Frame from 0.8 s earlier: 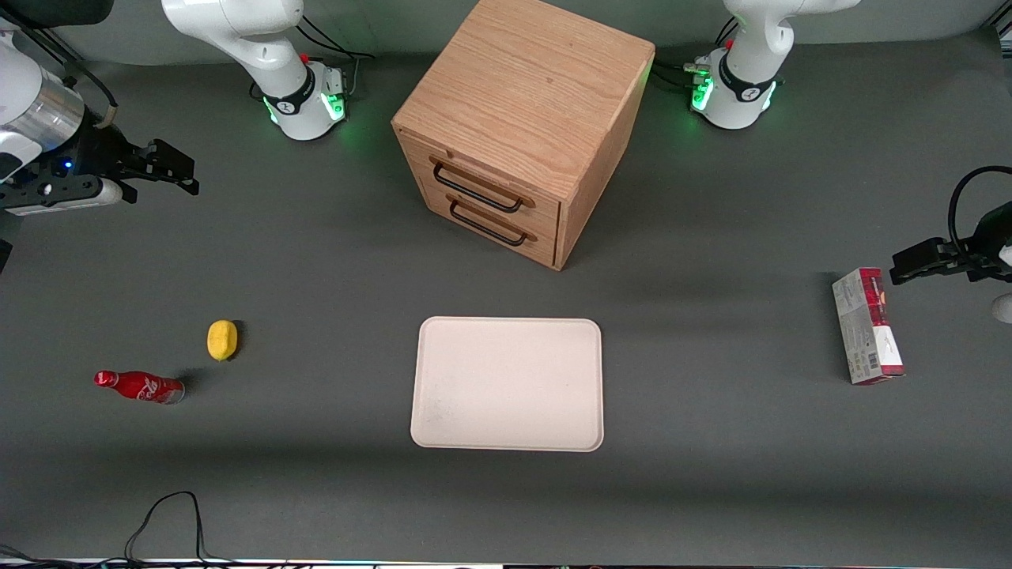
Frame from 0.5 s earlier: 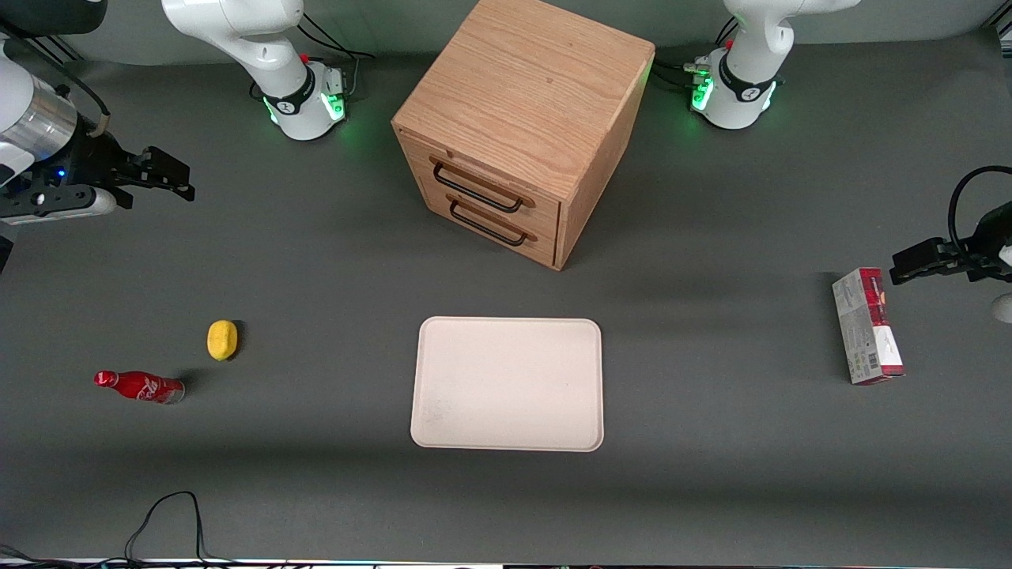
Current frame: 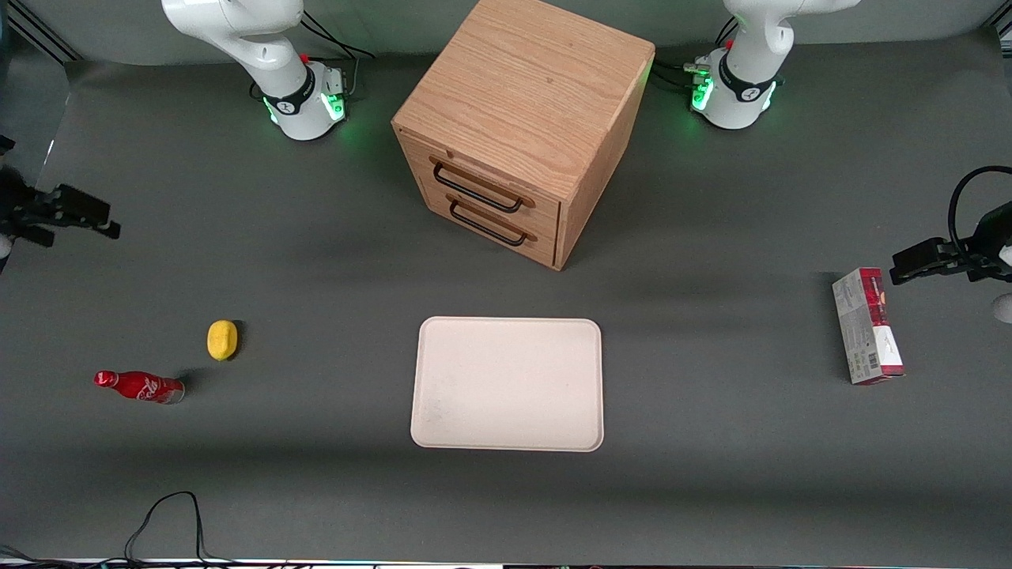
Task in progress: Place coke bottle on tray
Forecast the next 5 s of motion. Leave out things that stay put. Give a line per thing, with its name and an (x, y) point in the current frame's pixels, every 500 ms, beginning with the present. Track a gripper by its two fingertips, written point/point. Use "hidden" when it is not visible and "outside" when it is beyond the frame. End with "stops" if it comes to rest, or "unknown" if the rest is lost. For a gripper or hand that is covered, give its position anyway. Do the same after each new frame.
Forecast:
red coke bottle: (144, 386) (144, 386) (144, 386) (144, 386) (144, 386) (141, 379) (138, 371) (131, 350) (163, 319) (274, 330) (367, 372)
left gripper: (119, 239)/(117, 224) (84, 284)/(83, 270) (96, 317)/(99, 302) (108, 350)/(116, 334) (120, 383)/(132, 366) (115, 379)/(124, 363) (111, 373)/(115, 358) (99, 352)/(101, 338) (131, 318)/(132, 305) (254, 326)/(258, 311) (360, 369)/(371, 353)

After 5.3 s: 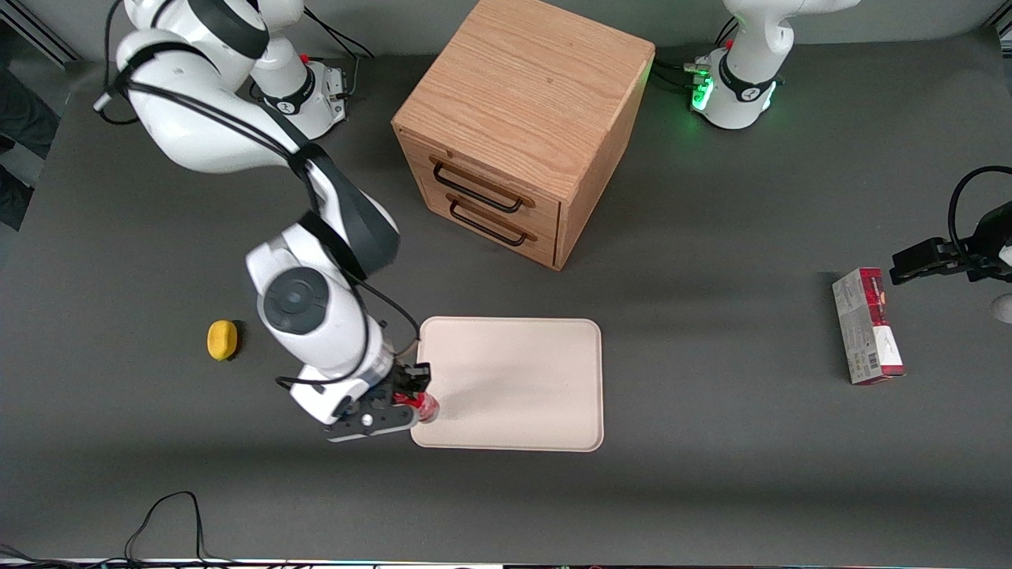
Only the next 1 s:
left gripper: (414, 405)/(427, 387) (430, 414)/(443, 398) (432, 423)/(454, 398)

